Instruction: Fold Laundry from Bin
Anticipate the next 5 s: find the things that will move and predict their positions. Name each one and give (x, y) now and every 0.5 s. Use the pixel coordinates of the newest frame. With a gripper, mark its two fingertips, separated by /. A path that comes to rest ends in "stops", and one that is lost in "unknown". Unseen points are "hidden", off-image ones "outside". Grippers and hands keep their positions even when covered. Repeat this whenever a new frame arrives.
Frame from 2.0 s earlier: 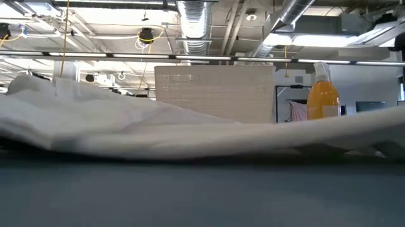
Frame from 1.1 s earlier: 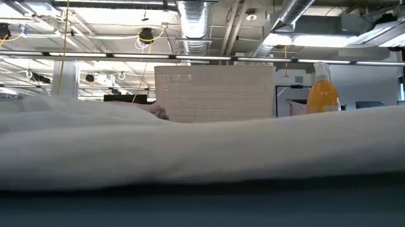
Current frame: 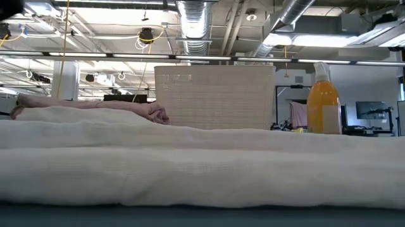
white cloth: (193, 164) (193, 164) (193, 164) (193, 163) (192, 163) (192, 162) (193, 160) (193, 158) (193, 158) (193, 158) (196, 156)
robot's right gripper: outside outside/(396, 109) outside outside outside (400, 152)/(391, 149) (380, 152)/(378, 147) (367, 112)/(364, 110) (386, 132)/(368, 132) (378, 148)/(363, 147) (382, 145)/(381, 145)

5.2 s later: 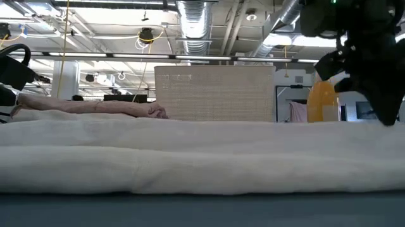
white cloth: (199, 155) (199, 153) (197, 157) (196, 160) (193, 161) (193, 161) (193, 161) (189, 159) (182, 155) (178, 153) (184, 156)
robot's left gripper: outside outside outside outside outside outside outside outside (8, 92)/(8, 92) (27, 101)/(27, 101) (32, 78)/(19, 74)
robot's right gripper: (392, 126)/(391, 126) (397, 127)/(396, 126) (398, 127)/(395, 126) (392, 128)/(390, 127) (385, 128)/(383, 128) (382, 128)/(380, 129) (382, 129)/(380, 129) (387, 128)/(384, 128) (389, 121)/(387, 121) (383, 117)/(382, 117) (357, 52)/(355, 53)

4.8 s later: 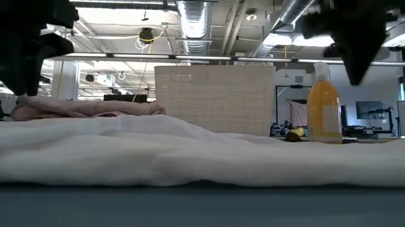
white cloth: (184, 156) (184, 156) (187, 160) (191, 168) (191, 172) (191, 172) (191, 172) (185, 168) (177, 161) (170, 152) (168, 149)
robot's left gripper: (32, 94)/(23, 93) outside outside outside outside (10, 95)/outside (13, 122)/outside (46, 118)/(45, 118) (60, 74)/(60, 74) stops
robot's right gripper: (360, 87)/(359, 88) outside outside outside (354, 78)/(351, 79) (304, 94)/(302, 95) (305, 97)/(302, 98) (311, 80)/(308, 81) (272, 82)/(271, 83) (222, 103)/(222, 104) (301, 103)/(299, 105)

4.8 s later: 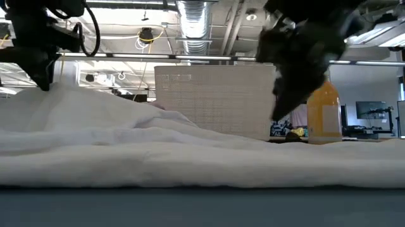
white cloth: (168, 149) (168, 149) (168, 149) (186, 173) (191, 179) (191, 179) (191, 179) (191, 179) (189, 177) (186, 174) (181, 168)
robot's left gripper: (50, 85)/(47, 87) (62, 54)/(59, 52) outside outside outside (38, 98)/(13, 90) (56, 126)/(19, 125) (51, 142)/(20, 147) (36, 136)/(35, 136) (54, 99)/(54, 99) (75, 68)/(75, 68)
robot's right gripper: (269, 118)/(269, 120) (374, 108)/(371, 109) outside outside outside (352, 78)/(349, 82) (336, 85)/(333, 88) (319, 93)/(317, 95) (306, 122)/(304, 123) (306, 147)/(303, 145) (314, 149)/(314, 149)

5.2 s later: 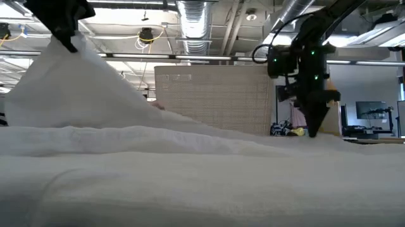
white cloth: (178, 165) (184, 154) (184, 145) (187, 138) (188, 143) (187, 150) (178, 163) (180, 165) (190, 175) stops
robot's left gripper: (79, 52)/(79, 52) (88, 46)/(88, 46) (77, 16)/(77, 16) outside outside outside outside outside outside outside outside
robot's right gripper: (314, 137)/(314, 137) (339, 114)/(339, 114) (363, 99)/(363, 99) outside outside outside outside outside outside outside outside

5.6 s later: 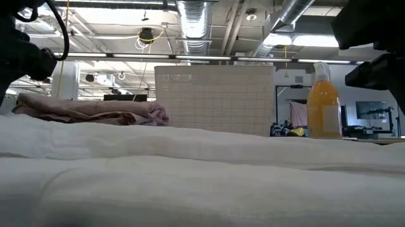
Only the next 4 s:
robot's left gripper: outside (0, 122)/(5, 119) (14, 114)/(14, 114) outside outside outside outside outside outside
robot's right gripper: outside outside outside outside outside/(404, 146) outside/(402, 161) outside/(402, 151) (374, 87)/(369, 93) (333, 2)/(320, 23)

